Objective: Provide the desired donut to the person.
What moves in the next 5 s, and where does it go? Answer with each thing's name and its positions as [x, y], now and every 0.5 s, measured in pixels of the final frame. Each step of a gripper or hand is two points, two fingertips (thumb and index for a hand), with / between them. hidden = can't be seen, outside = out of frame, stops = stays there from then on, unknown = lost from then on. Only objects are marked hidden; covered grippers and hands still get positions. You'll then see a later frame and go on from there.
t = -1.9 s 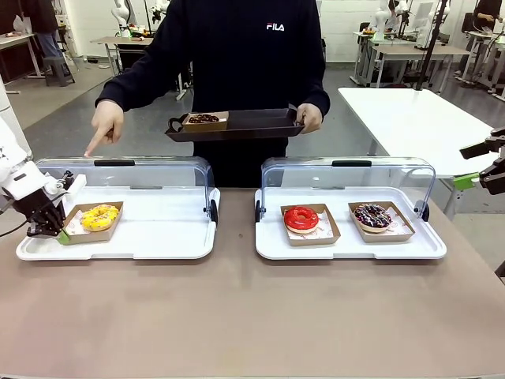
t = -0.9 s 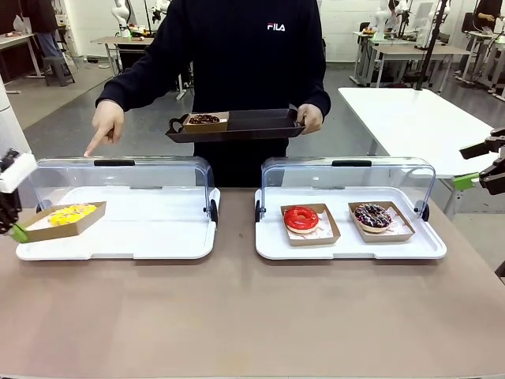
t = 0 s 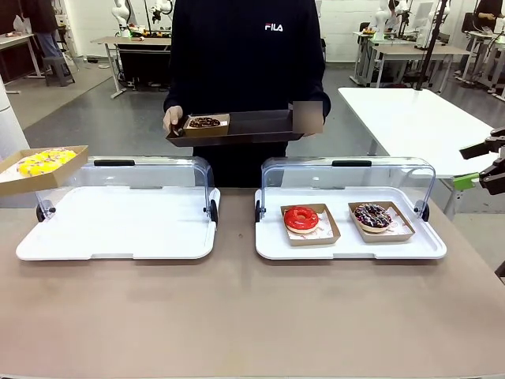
yellow donut in cardboard box: [38, 170] [39, 163] [39, 163] [39, 163] [39, 163] [39, 163] [51, 142] [153, 96] [223, 104] [239, 116] [255, 128]
dark serving tray with handles: [234, 129] [233, 129] [231, 130] [229, 140] [229, 143] stops
chocolate donut in cardboard box: [207, 126] [204, 126] [201, 125] [195, 135] [195, 138] [194, 141] stops
hand on the left: [175, 122]/[170, 131] [172, 121]/[165, 130] [167, 120]/[161, 130] [151, 126]/[148, 140] [150, 130]/[148, 143] [149, 133]/[147, 146] stops
hand on the right: [297, 121]/[302, 133] [293, 119]/[303, 134] [290, 119]/[305, 133] [306, 133]/[314, 146] [306, 137]/[314, 148] stops
robot's left gripper: outside outside outside outside outside outside [5, 168]/[5, 168] [116, 110]/[116, 110] [203, 115]/[204, 115] [232, 137]/[233, 136] [238, 144]/[238, 140]

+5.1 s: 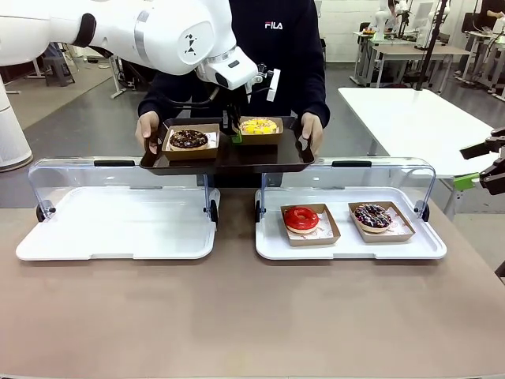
yellow donut in cardboard box: [258, 130] [256, 137] [256, 133] [253, 125] [277, 112] [312, 100] hidden hidden hidden hidden [407, 133]
dark serving tray with handles: [227, 146] [227, 146] [226, 142] [226, 134] [259, 122] [311, 114] [361, 126] [411, 137] [422, 141] stops
chocolate donut in cardboard box: [191, 142] [191, 142] [190, 138] [192, 130] [230, 120] [291, 113] [356, 128] [420, 142] hidden hidden [432, 148]
hand on the left: [147, 135]/[145, 148] [147, 135]/[145, 148] [149, 130]/[146, 143] [154, 123]/[150, 135] [198, 117]/[198, 130] [270, 115]/[275, 130] [350, 131]/[351, 143] [430, 146]/[427, 156] [451, 150]/[446, 160] [457, 151]/[450, 160] outside
hand on the right: [305, 137]/[312, 151] [305, 137]/[312, 151] [303, 134]/[311, 148] [297, 124]/[304, 138] [315, 108]/[320, 119] [342, 94]/[345, 102] outside outside outside outside outside
robot's left gripper: [237, 147]/[240, 134] [236, 150]/[240, 131] [235, 147]/[240, 127] [230, 151]/[235, 131] [233, 148]/[238, 127] [233, 148]/[238, 127] [223, 142]/[226, 124] [137, 142]/[141, 124] [70, 182]/[71, 154] [35, 176]/[39, 148] [31, 172]/[32, 146]

